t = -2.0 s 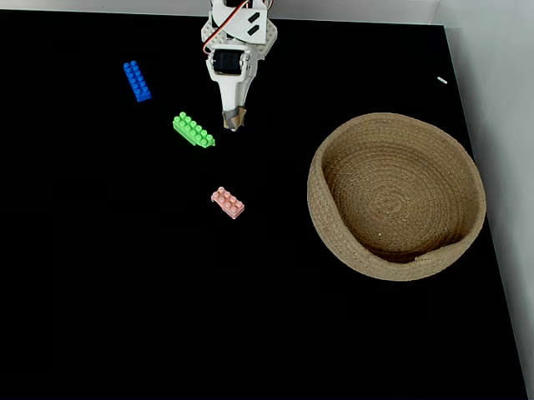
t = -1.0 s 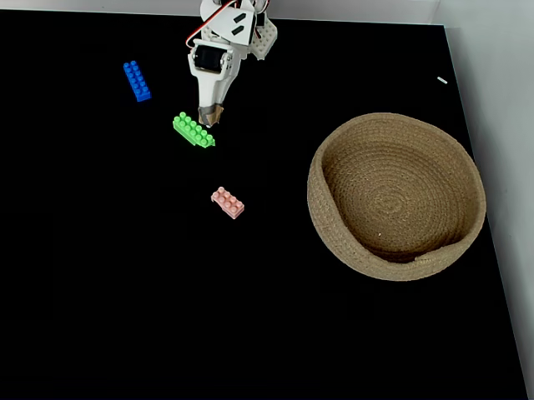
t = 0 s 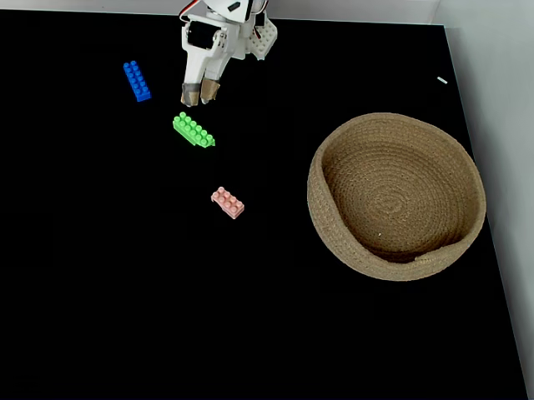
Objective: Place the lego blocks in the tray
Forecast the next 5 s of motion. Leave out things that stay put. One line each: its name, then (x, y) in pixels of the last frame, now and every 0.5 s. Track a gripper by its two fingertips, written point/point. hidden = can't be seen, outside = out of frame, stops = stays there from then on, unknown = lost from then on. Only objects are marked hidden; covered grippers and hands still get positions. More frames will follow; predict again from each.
green lego block: (194, 130) (194, 130) (194, 130) (222, 121) (251, 112) (302, 100) (366, 107) (352, 168) (346, 179) stops
white robot gripper: (189, 105)/(205, 102) (178, 142)/(206, 123) (177, 145)/(207, 123) (212, 132)/(233, 114) (247, 119)/(259, 106) (307, 103)/(305, 97) (374, 109)/(366, 103) (372, 132)/(371, 125) (268, 161)/(287, 147) (219, 181)/(253, 159) (205, 206)/(244, 179)

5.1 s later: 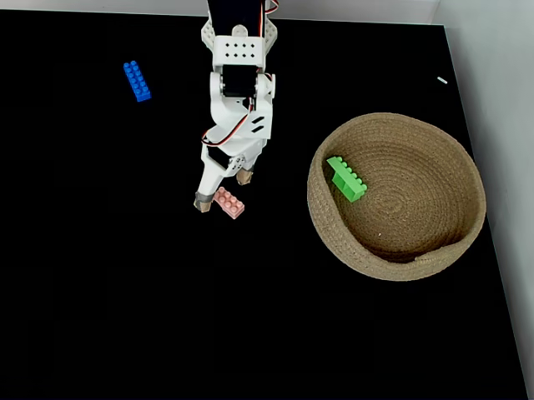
pink lego block: (228, 202) (235, 198) (267, 169) (330, 126) (373, 136) (402, 179) stops
white robot gripper: (203, 211)/(243, 183) (222, 207)/(242, 187) (254, 178)/(269, 162) (317, 136)/(329, 118) (340, 137)/(354, 114) (319, 157)/(336, 124) (148, 159)/(203, 133) (108, 116)/(168, 92) (121, 100)/(177, 78) (111, 91)/(161, 78) (130, 98)/(153, 86)

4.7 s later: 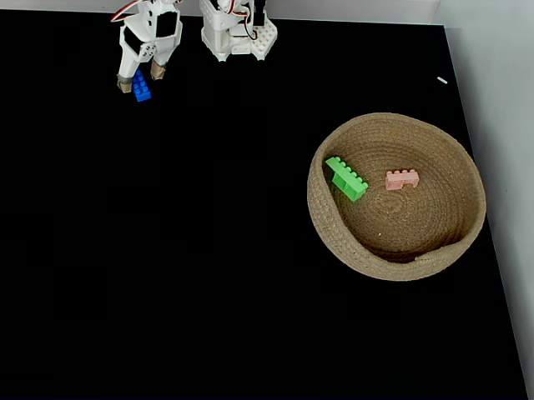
blue lego block: (137, 81) (137, 92) (152, 126) (261, 148) (336, 174) (367, 195) (392, 201) stops
white robot gripper: (125, 92)/(157, 79) (133, 102)/(150, 91) (151, 131)/(169, 122) (266, 153)/(274, 139) (343, 172)/(345, 151) (326, 181)/(334, 159) (278, 163)/(290, 151) (253, 123)/(257, 122) (255, 131)/(256, 129) (252, 130)/(253, 128) (250, 130)/(252, 128)

